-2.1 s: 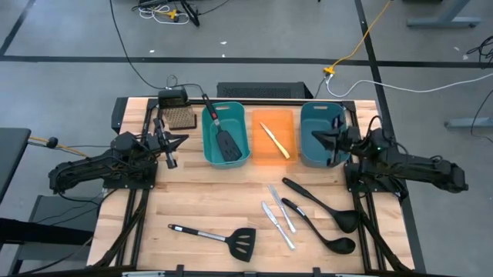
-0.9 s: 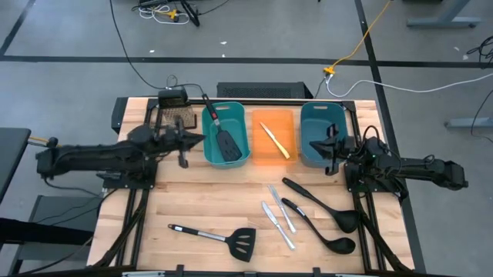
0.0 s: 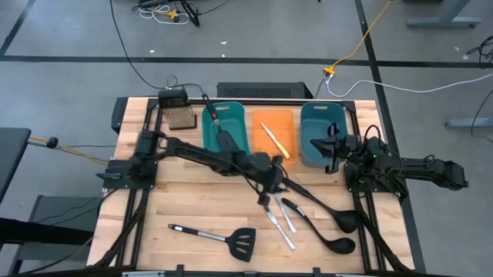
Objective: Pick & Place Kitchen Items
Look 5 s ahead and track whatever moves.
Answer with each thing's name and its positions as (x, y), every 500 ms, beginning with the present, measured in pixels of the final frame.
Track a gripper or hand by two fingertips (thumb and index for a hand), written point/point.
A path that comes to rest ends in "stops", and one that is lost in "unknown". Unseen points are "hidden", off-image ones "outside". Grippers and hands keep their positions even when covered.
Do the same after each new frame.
black serving spoon with silver band: (324, 232) (324, 232) (324, 232) (324, 230) (324, 229) (322, 220) (317, 216) (303, 196) (286, 164) (283, 100) (293, 82)
robot's left gripper: (291, 187)/(289, 193) (303, 206)/(297, 217) (301, 206)/(295, 216) (295, 201)/(291, 211) (295, 203)/(292, 208) (294, 195)/(291, 200) (286, 190)/(283, 195) (271, 173)/(268, 178) (248, 149)/(246, 156) (242, 94)/(243, 101) (256, 76)/(256, 82)

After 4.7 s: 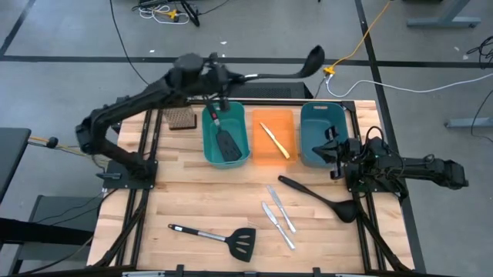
black serving spoon with silver band: (283, 72) (300, 88) (306, 94) (312, 114) (313, 130) (313, 137) (314, 136) (315, 133) (313, 135) (313, 139) (314, 140)
human hand: outside (235, 275)/(251, 259) (249, 274)/(269, 256) (264, 275)/(283, 264) (274, 275)/(291, 270) (277, 275)/(292, 274) (278, 275)/(294, 272) (280, 275)/(298, 266) (285, 275)/(303, 269) (277, 275)/(290, 275) outside
robot's left gripper: (243, 77)/(244, 84) (266, 77)/(265, 83) (279, 76)/(276, 80) (289, 92)/(286, 95) (294, 107)/(291, 109) (295, 113)/(292, 116) (299, 107)/(296, 110) (300, 108)/(296, 110) (302, 107)/(296, 111) (299, 105)/(294, 109) (287, 99)/(284, 102)

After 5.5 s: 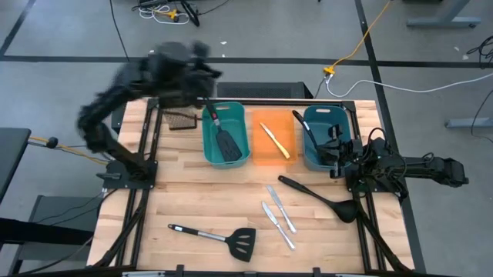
robot's left gripper: (220, 72)/(220, 73) (162, 89)/(162, 89) (158, 115)/(158, 115) (166, 132)/(166, 132) (177, 131)/(177, 131) (189, 139)/(189, 139) (193, 144)/(193, 144) (193, 143)/(193, 143) (191, 156)/(191, 157) (183, 142)/(183, 142) (194, 157)/(194, 162)

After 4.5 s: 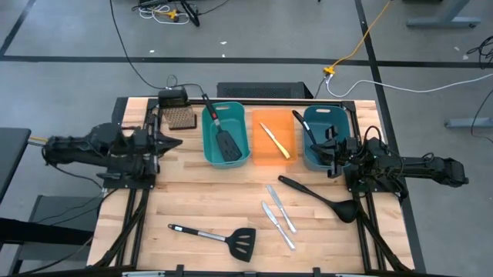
slotted spatula with steel shaft: (221, 239) (221, 239) (221, 239) (221, 239) (221, 239) (221, 239) (221, 239) (222, 233) (226, 192) (215, 153) (204, 113)
robot's left gripper: (183, 142)/(183, 142) (194, 157)/(194, 162) (193, 196)/(189, 208) (186, 219)/(181, 231) (189, 225)/(185, 238) (192, 224)/(189, 236) (189, 229)/(188, 234) (191, 221)/(190, 225) (190, 176)/(190, 180) (197, 118)/(196, 120) (174, 78)/(173, 82)

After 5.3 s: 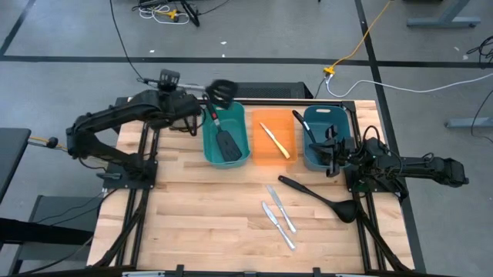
slotted spatula with steel shaft: (197, 89) (231, 88) (203, 89) (210, 105) (218, 112) (226, 116) (226, 123) (223, 134) (220, 139) stops
robot's left gripper: (166, 80)/(165, 84) (195, 70)/(194, 74) (172, 83)/(172, 88) (179, 95)/(179, 100) (190, 85)/(189, 87) (206, 89)/(204, 91) (209, 98)/(207, 99) (209, 108)/(207, 109) (209, 114)/(206, 115) (210, 115)/(204, 117) (204, 102)/(201, 103)

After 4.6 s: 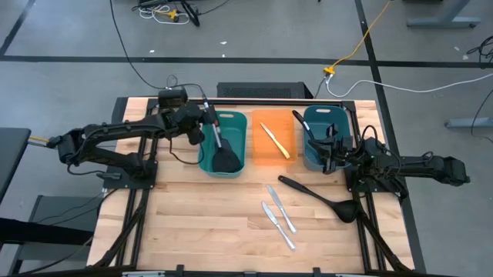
black spatula with red mark: (223, 142) (223, 142) (223, 142) (223, 142) (223, 144) (223, 145) (223, 145) (223, 145) (223, 145) (223, 138) (223, 132)
robot's left gripper: (209, 115)/(204, 116) (205, 101)/(203, 103) (215, 142)/(214, 144) (222, 158)/(220, 169) (223, 158)/(221, 170) (222, 158)/(220, 171) (219, 166)/(217, 179) (225, 171)/(223, 183) (226, 174)/(225, 180) (228, 170)/(228, 171) (229, 162)/(228, 163)

